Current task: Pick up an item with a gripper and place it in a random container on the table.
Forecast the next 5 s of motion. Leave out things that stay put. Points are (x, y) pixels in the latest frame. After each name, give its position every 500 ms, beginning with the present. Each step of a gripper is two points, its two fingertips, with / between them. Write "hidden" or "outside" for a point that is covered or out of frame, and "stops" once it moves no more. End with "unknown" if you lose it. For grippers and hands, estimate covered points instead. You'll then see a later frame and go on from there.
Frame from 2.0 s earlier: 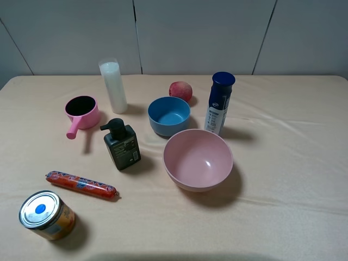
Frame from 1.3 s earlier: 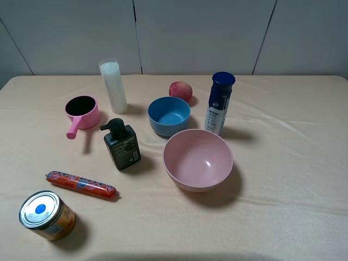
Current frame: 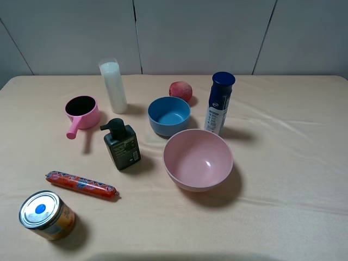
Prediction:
black gripper: outside outside outside (294, 34)/(331, 23) (255, 49)/(292, 39) (224, 66)/(261, 57) (221, 87)/(253, 78) (217, 97)/(249, 90) (209, 104)/(240, 95) (205, 109)/(235, 100) (212, 108)/(230, 102)

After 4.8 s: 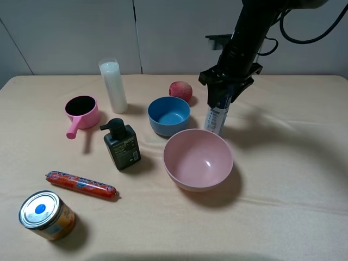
blue and white bottle: (220, 104) (219, 102) (220, 85) (221, 67) (221, 60) (218, 83) (216, 106) (216, 125) (216, 136) (212, 141) (210, 145)
black gripper: (212, 108)/(230, 102) (213, 107)/(230, 102) (214, 88)/(232, 83) (215, 70)/(234, 65) (214, 62)/(235, 56) (211, 86)/(233, 79) (207, 110)/(230, 101) (207, 130)/(231, 120) (207, 141)/(230, 131) (203, 146)/(225, 136) (201, 152)/(223, 141)

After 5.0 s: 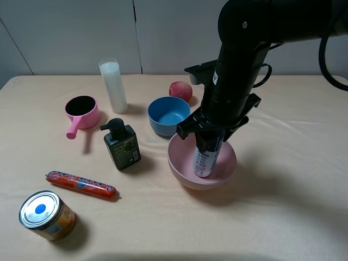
blue and white bottle: (210, 145) (203, 146) stops
black gripper: (201, 152)/(223, 141) (192, 156)/(229, 137) (189, 148)/(228, 129) (189, 137)/(231, 118) (192, 122)/(237, 104) (218, 129)/(274, 110) (249, 140)/(317, 120) (272, 148)/(347, 128) outside outside outside

